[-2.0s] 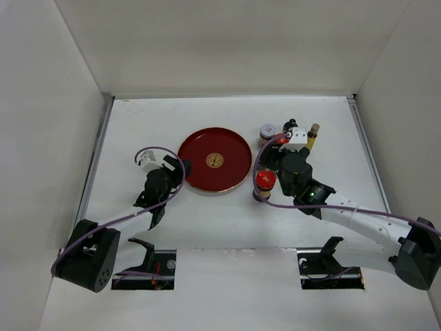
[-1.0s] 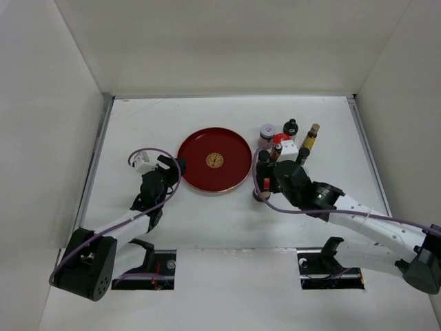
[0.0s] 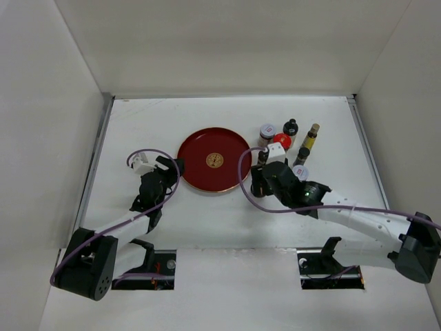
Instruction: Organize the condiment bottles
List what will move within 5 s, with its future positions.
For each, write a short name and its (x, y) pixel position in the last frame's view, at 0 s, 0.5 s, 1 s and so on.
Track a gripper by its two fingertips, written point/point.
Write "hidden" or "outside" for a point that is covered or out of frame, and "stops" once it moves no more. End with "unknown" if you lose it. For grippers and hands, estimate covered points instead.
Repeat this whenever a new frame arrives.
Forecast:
red-lidded sauce jar: (263, 183) (225, 144) (215, 132) (214, 132) (214, 132) (214, 132) (214, 132) (214, 132) (214, 132) hidden (214, 132)
small black-capped spice shaker: (262, 161) (262, 161) (262, 161) (262, 161) (262, 161) (262, 161) (262, 161) (262, 160) (252, 153) (202, 143) (195, 141)
robot's left gripper: (171, 168)/(181, 159) (167, 169)/(177, 159) (166, 168)/(176, 158) (166, 169)/(176, 158) (167, 169)/(177, 159) (168, 170)/(178, 160) (168, 171)/(178, 161) (168, 171)/(178, 161) (168, 170)/(178, 160) (158, 174)/(165, 162) (160, 176)/(167, 164)
robot's right gripper: (252, 181)/(270, 176) (217, 140)/(234, 136) (207, 129)/(223, 125) (209, 123)/(230, 119) (255, 137)/(263, 137) (256, 151)/(273, 150) (257, 150)/(269, 150) (256, 152)/(269, 151) (255, 142)/(266, 142) (196, 137)/(207, 134) (189, 136)/(198, 133)

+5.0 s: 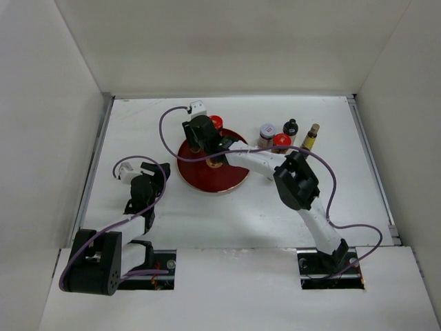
small black-capped spice shaker: (274, 170) (274, 170) (274, 170) (274, 170) (274, 170) (236, 138) (232, 137) stops
red-lidded sauce jar: (279, 149) (279, 149) (279, 149) (279, 149) (279, 149) (279, 149) (279, 149) (279, 149) (279, 149) (277, 149) (264, 151)
robot's right gripper: (189, 136)/(198, 133) (188, 141)/(204, 135) (236, 129)/(242, 128) (269, 157)/(287, 158) (270, 160)/(281, 160) (233, 130)/(244, 129) (228, 130)/(238, 129) (228, 128)/(246, 127) (276, 125)/(299, 129) (269, 139)/(291, 142) (270, 145)/(288, 147)

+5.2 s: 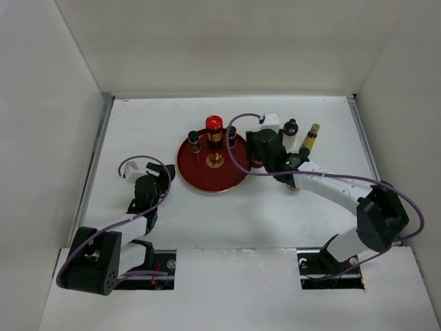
red-lidded sauce jar: (259, 152) (198, 155) (193, 157) stops
white-lidded jar: hidden (267, 137) (267, 137) (267, 137) (267, 137) (267, 137) (247, 145) (224, 153) (214, 154) stops
robot's right gripper: (250, 146)/(268, 145) (189, 153)/(206, 147) (177, 155)/(197, 147) (239, 122)/(249, 122) (258, 128)/(278, 130) (261, 129)/(275, 130) (251, 134)/(268, 134) (207, 149)/(222, 145) (204, 143)/(224, 139) (280, 138)/(299, 143) (291, 163)/(313, 171)

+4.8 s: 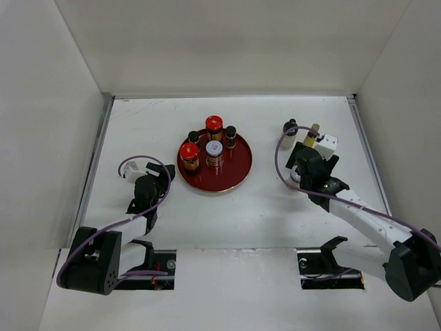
white-lidded jar: (297, 179) (295, 177) (270, 168) (236, 153) (236, 152) (236, 152) (236, 152) (236, 152) hidden (236, 152) (236, 152)
small black-capped spice shaker: hidden hidden (301, 159) (301, 159) (301, 159) (301, 159) hidden hidden hidden (201, 175) (201, 175)
robot's right gripper: (295, 156)/(318, 164) (290, 170)/(305, 175) (256, 156)/(273, 157) (230, 149)/(245, 148) (238, 138)/(258, 139) (300, 138)/(320, 147) (297, 150)/(309, 154) (281, 147)/(292, 150) (214, 155)/(225, 153) (194, 170)/(205, 167) (200, 169)/(220, 162)

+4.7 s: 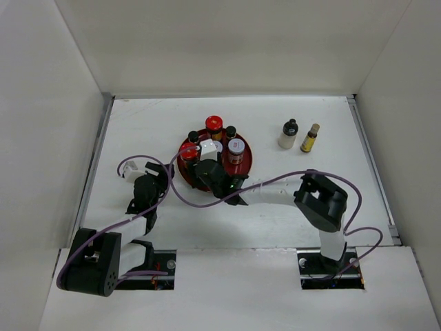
white bottle with black cap: (288, 134) hidden hidden (287, 134) (272, 143) (234, 165) (220, 173) stops
slim yellow-labelled bottle: (310, 139) (310, 139) (310, 139) (310, 139) (310, 139) (310, 139) (310, 139) hidden hidden (307, 139) (291, 143)
robot's right gripper: (192, 173)/(209, 167) (232, 142)/(250, 140) (281, 124)/(300, 129) (283, 122)/(297, 126) (273, 131)/(288, 133) (228, 157)/(243, 155) (208, 163)/(225, 159) (236, 137)/(254, 136) (306, 116)/(323, 123) (311, 124)/(320, 128) (288, 129)/(296, 131)

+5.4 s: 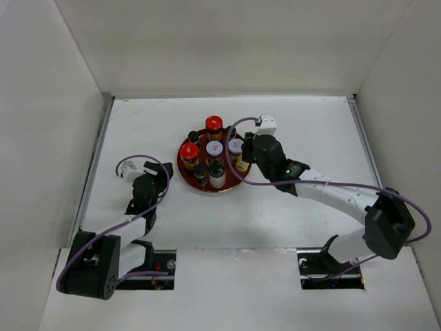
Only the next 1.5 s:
slim yellow-labelled bottle: (244, 158) (236, 163) stops
robot's right gripper: (243, 145)/(251, 144) (230, 152)/(240, 150) (227, 147)/(251, 144) (264, 151)/(287, 155)

